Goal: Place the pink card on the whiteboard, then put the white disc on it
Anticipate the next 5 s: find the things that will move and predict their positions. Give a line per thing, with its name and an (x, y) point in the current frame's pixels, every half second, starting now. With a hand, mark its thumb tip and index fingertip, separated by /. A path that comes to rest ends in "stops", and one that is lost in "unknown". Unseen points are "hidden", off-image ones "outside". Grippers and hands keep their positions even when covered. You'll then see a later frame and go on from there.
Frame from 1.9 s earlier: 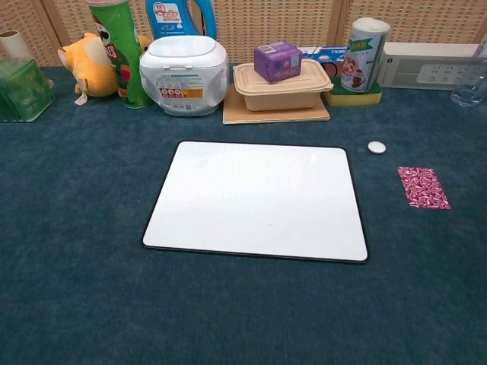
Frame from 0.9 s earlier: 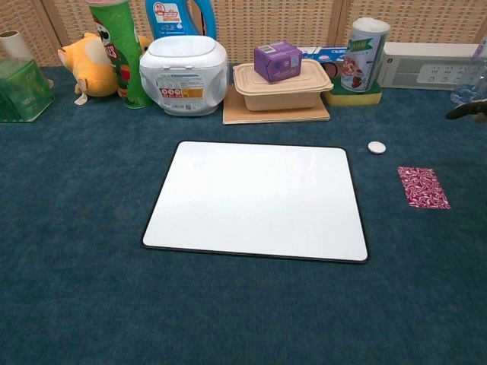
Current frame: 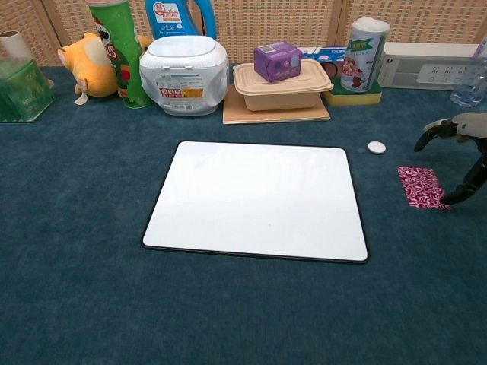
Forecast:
pink patterned card: (424, 188) (424, 188) (424, 188) (423, 188) (421, 186) (431, 188) (420, 179) (348, 158) (310, 176) (287, 188) (286, 189)
robot hand: (441, 201)/(415, 151) (438, 208)/(416, 154) (438, 213)/(417, 159) (434, 212)/(416, 161) (431, 209)/(416, 163) (433, 205)/(424, 174) (422, 196)/(414, 165) (352, 176)/(345, 144) (315, 194)/(309, 154) (294, 200)/(286, 150) (327, 164)/(318, 122)

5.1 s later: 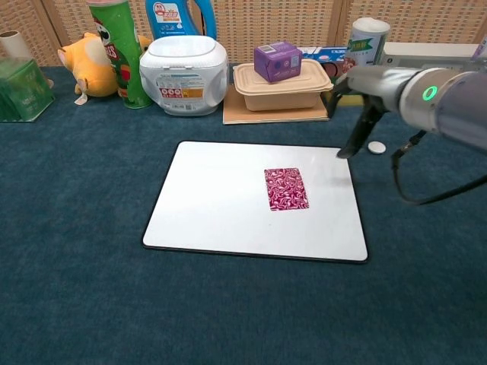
white disc: (377, 148) (377, 148) (377, 148) (377, 148) (377, 147) (372, 145) (362, 141) (311, 156) (281, 173) (281, 174) (283, 177)
robot hand: (338, 155)/(330, 117) (408, 152)/(402, 125) (391, 158)/(389, 136) (379, 159)/(380, 142) (377, 157)/(380, 143) (372, 154)/(377, 140) (363, 150)/(366, 136) (312, 165)/(315, 150) (281, 182)/(286, 165) (280, 184)/(285, 167) (283, 186)/(287, 170)

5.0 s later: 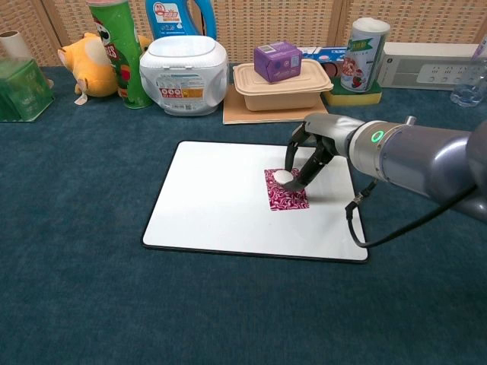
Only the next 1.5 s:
white disc: (283, 177) (280, 184) stops
robot hand: (283, 186)/(288, 170) (284, 186)/(279, 160) (321, 164)/(311, 138) (358, 141)/(345, 113)

